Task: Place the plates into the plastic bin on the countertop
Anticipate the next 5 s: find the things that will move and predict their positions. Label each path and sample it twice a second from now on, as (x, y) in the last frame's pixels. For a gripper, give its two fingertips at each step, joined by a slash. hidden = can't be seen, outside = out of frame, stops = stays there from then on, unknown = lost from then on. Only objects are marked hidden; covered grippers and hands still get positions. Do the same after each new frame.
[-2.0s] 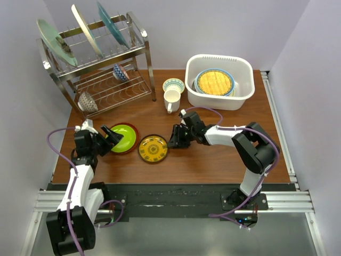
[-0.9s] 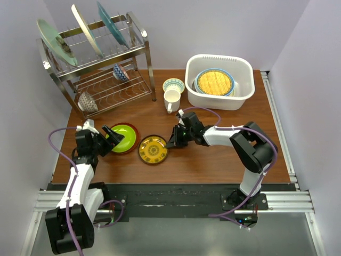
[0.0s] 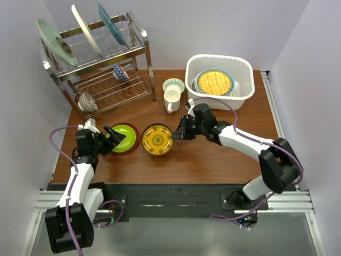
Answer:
yellow patterned plate: (157, 139) (166, 127) (176, 115) (187, 101) (198, 88) (207, 81) (214, 77) (216, 80) (215, 83) stops
robot's left gripper: (114, 144)/(124, 136) (115, 144)/(125, 136) (115, 144)/(125, 136) (115, 144)/(126, 136) (115, 144)/(126, 136) (116, 144)/(126, 136) (116, 145)/(126, 136) (116, 144)/(126, 136) (116, 144)/(126, 136) (114, 144)/(124, 136) (102, 145)/(114, 134)
robot's right gripper: (172, 137)/(173, 137) (182, 128)/(182, 128) (189, 112)/(189, 112) (199, 95)/(199, 95) (213, 87)/(213, 87) (227, 87)/(227, 87) (228, 83)/(228, 84) (228, 83)/(228, 84) (226, 81)/(230, 88) (226, 78)/(235, 85) (179, 111)/(189, 112)

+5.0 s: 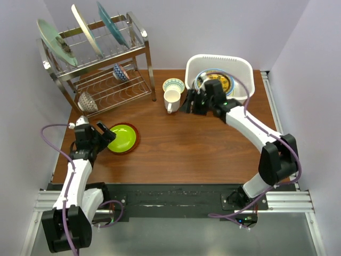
lime green plate: (121, 138) (121, 138) (133, 133) (143, 136) (149, 142) (148, 142) (148, 143) (147, 144) (148, 144) (153, 138) (161, 129)
red plate: (123, 139) (123, 139) (135, 133) (144, 135) (150, 141) (150, 141) (149, 143) (148, 144) stops
robot's left gripper: (102, 145)/(114, 134) (105, 147)/(113, 139) (120, 142)/(124, 139) (133, 146)/(137, 145) (136, 151)/(139, 150) (136, 151)/(140, 150) (137, 151)/(140, 150) (133, 152)/(142, 149) (123, 153)/(137, 147) (121, 151)/(136, 145) (121, 150)/(136, 144)
robot's right gripper: (180, 110)/(189, 112) (162, 136)/(171, 135) (158, 139)/(167, 139) (155, 138)/(163, 139) (156, 141)/(164, 142) (157, 143)/(165, 143) (158, 142)/(160, 142) (158, 142)/(158, 142) (160, 145)/(160, 145) (164, 139)/(164, 139) (175, 130)/(175, 130)

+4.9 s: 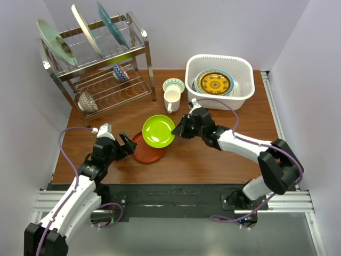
lime green plate: (159, 131) (172, 119) (185, 106) (198, 94) (211, 83) (217, 76) (217, 76) (216, 79) stops
robot's left gripper: (121, 149)/(135, 144) (123, 150)/(138, 145) (125, 150)/(139, 144) (126, 150)/(140, 145) (127, 151)/(141, 146) (127, 151)/(141, 146) (128, 152)/(141, 147) (128, 152)/(141, 148) stops
robot's right gripper: (173, 132)/(173, 132) (187, 122)/(187, 122) (199, 109)/(199, 109) (210, 100)/(210, 100) (222, 88)/(222, 89) (227, 83)/(227, 84) (226, 85)/(226, 86) (226, 85)/(227, 87) (227, 81)/(232, 88) (235, 68)/(243, 76) (203, 95)/(211, 100)

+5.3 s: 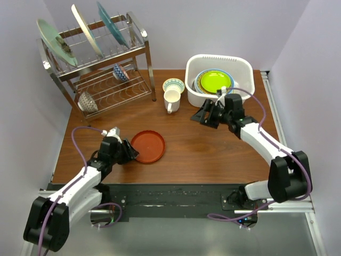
red plate: (148, 147) (152, 145) (157, 143) (158, 142) (163, 143) (168, 142) (177, 134) (184, 123) (192, 103) (205, 88) (212, 78)
robot's left gripper: (131, 155)/(138, 153) (135, 154)/(141, 151) (144, 154)/(150, 153) (143, 153)/(153, 151) (136, 152)/(150, 149) (131, 146)/(145, 144) (129, 149)/(144, 146) (129, 151)/(144, 147) stops
robot's right gripper: (191, 119)/(199, 123) (170, 148)/(179, 149) (168, 143)/(175, 144) (173, 142)/(173, 142) (179, 143)/(179, 143) (184, 142)/(184, 142) (193, 136)/(193, 136) (200, 129)/(200, 129) (209, 103)/(209, 103) (221, 94)/(221, 94) (227, 88)/(227, 88)

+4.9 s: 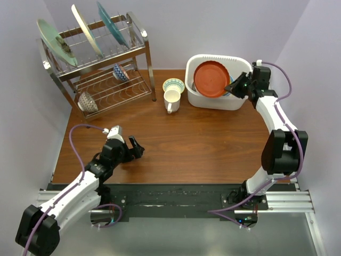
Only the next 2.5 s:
robot's left gripper: (128, 152)/(143, 148) (128, 153)/(143, 149) (128, 153)/(143, 149) (127, 152)/(142, 149) (127, 152)/(142, 149) (128, 144)/(144, 141)
robot's right gripper: (226, 88)/(226, 88) (228, 85)/(228, 85) (229, 85)/(229, 86) (227, 82)/(235, 89) (235, 72)/(246, 81) (229, 96)/(243, 103)

